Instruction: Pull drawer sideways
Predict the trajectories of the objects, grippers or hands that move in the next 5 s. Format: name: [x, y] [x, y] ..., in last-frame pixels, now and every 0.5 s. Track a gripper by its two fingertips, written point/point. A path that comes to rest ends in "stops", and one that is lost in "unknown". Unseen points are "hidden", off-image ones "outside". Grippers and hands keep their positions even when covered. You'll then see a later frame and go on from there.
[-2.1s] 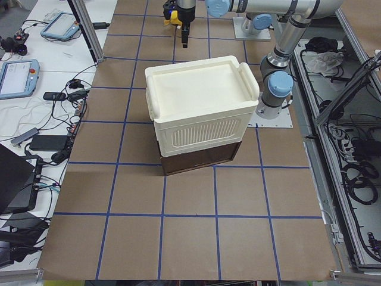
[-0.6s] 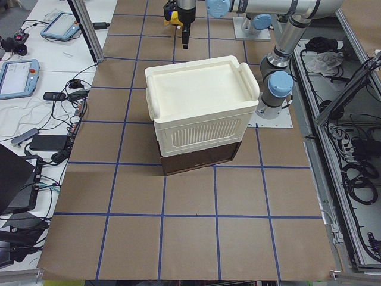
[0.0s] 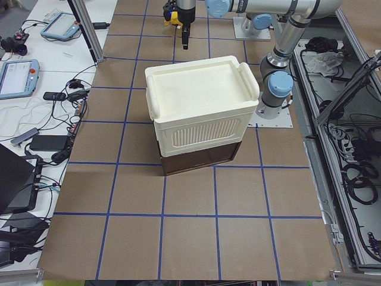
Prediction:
black two-finger gripper: [186, 49]/[186, 46] [184, 53]/[184, 50] [183, 56]/[183, 53] [181, 63]/[181, 60] [179, 69]/[179, 66] [177, 76]/[177, 73] [176, 82]/[176, 79] [175, 87]/[175, 84] [175, 89]/[175, 86] stops

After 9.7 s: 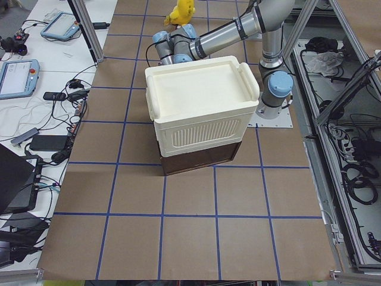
black two-finger gripper: [176, 91]/[176, 88] [176, 90]/[176, 87] [176, 88]/[176, 85] [176, 85]/[176, 82] [176, 82]/[176, 79] [176, 79]/[176, 76] [176, 77]/[176, 74] [177, 76]/[177, 73] [177, 75]/[177, 72] stops

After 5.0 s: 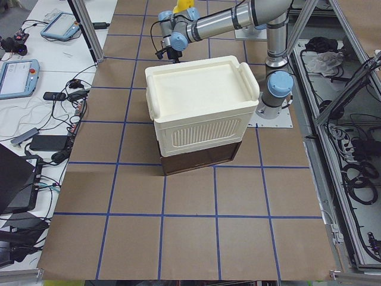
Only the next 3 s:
black two-finger gripper: [177, 73]/[177, 70] [178, 71]/[178, 68] [177, 67]/[177, 64] [173, 57]/[173, 54] [169, 49]/[169, 46] stops

